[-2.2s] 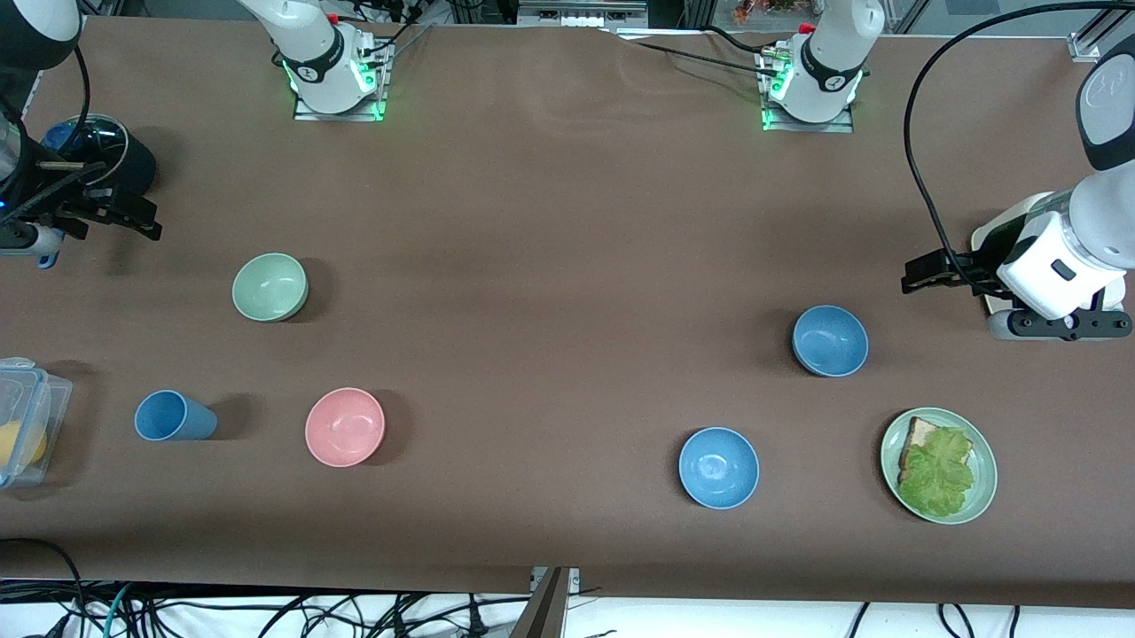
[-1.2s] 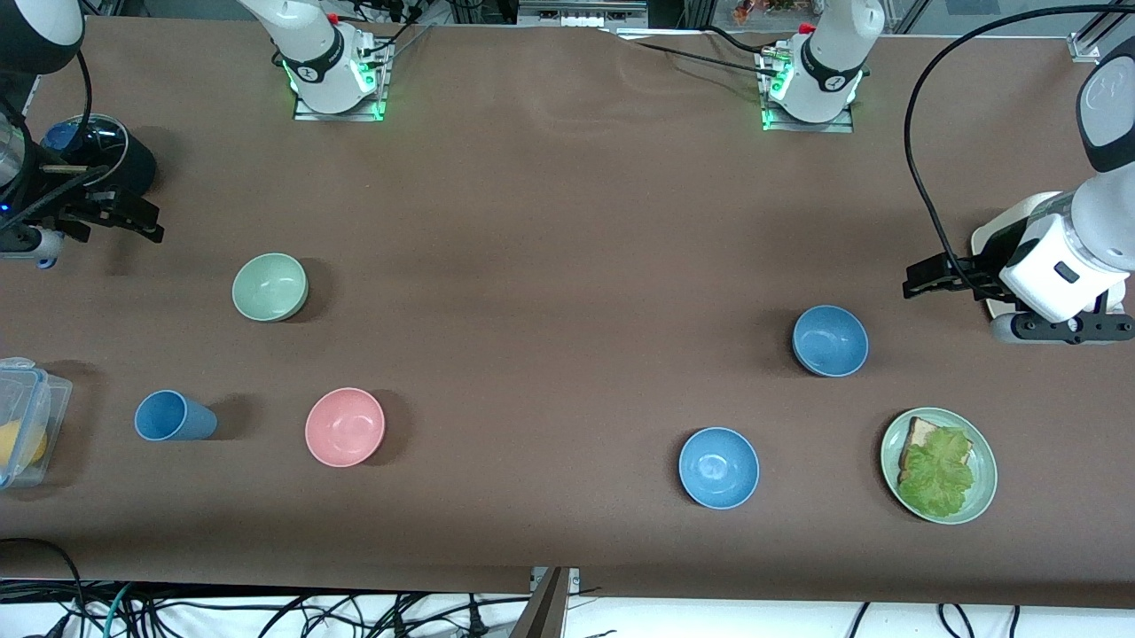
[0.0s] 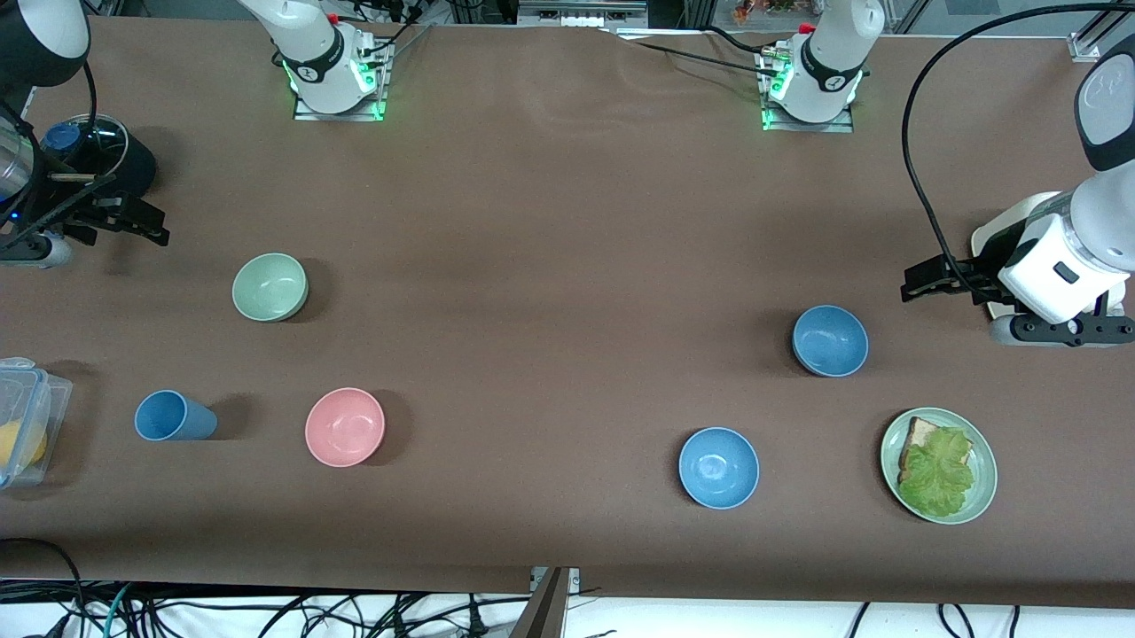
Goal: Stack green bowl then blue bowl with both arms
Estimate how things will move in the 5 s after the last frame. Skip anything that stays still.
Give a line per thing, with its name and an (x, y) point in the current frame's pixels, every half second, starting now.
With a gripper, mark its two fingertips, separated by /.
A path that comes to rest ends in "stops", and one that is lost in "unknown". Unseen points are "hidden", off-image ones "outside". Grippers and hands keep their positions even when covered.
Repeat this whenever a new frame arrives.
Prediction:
green bowl: (270, 287) (270, 287) (270, 287) (270, 287) (270, 287) (270, 287) (270, 287) (277, 289) (368, 288) (519, 296) (583, 300)
robot's left gripper: (905, 294)/(970, 296) (905, 294)/(970, 296) (905, 294)/(970, 296) (905, 294)/(970, 296) (905, 294)/(970, 296) (906, 294)/(970, 296) (907, 295)/(972, 297) (906, 295)/(971, 297) (911, 310)/(977, 312) (903, 312)/(967, 313) (887, 342)/(942, 339)
robot's right gripper: (96, 239)/(163, 240) (96, 239)/(163, 240) (101, 241)/(167, 241) (128, 250)/(190, 250) (158, 265)/(208, 270) (199, 290)/(239, 293) (233, 292)/(243, 293) (246, 286)/(248, 286) (321, 283)/(324, 283) (493, 286)/(496, 286) (554, 291)/(556, 292)

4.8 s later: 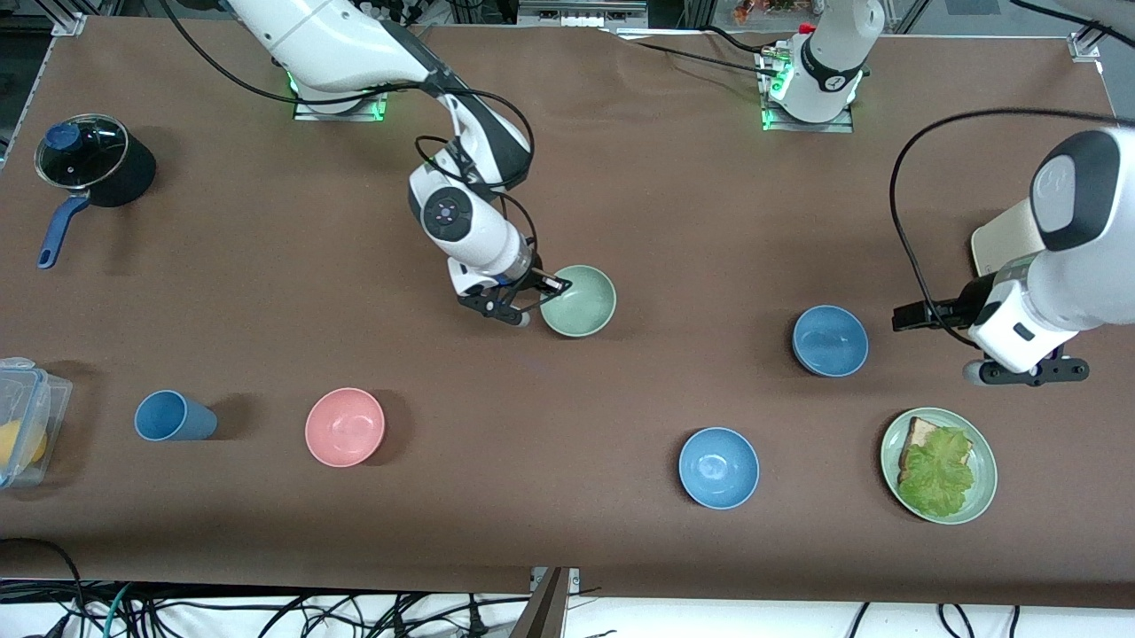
blue bowl: (830, 340) (830, 340) (830, 340) (811, 339) (781, 338) (749, 336) (692, 323) (634, 310) (589, 299) stops
robot's left gripper: (895, 325)/(954, 322) (861, 351)/(912, 352) (846, 348)/(892, 350) (852, 348)/(877, 350) (861, 349)/(864, 349) (775, 336)/(777, 336) (655, 297)/(657, 296) (629, 293)/(632, 292) (609, 305)/(638, 302) (669, 324)/(726, 318) (834, 284)/(897, 284)
robot's right gripper: (547, 291)/(549, 291) (547, 296)/(561, 301) (491, 289)/(535, 305) (298, 297)/(355, 305) (162, 284)/(227, 288) (96, 260)/(160, 266) (117, 227)/(184, 231) (105, 228)/(171, 233) (110, 231)/(176, 236) stops

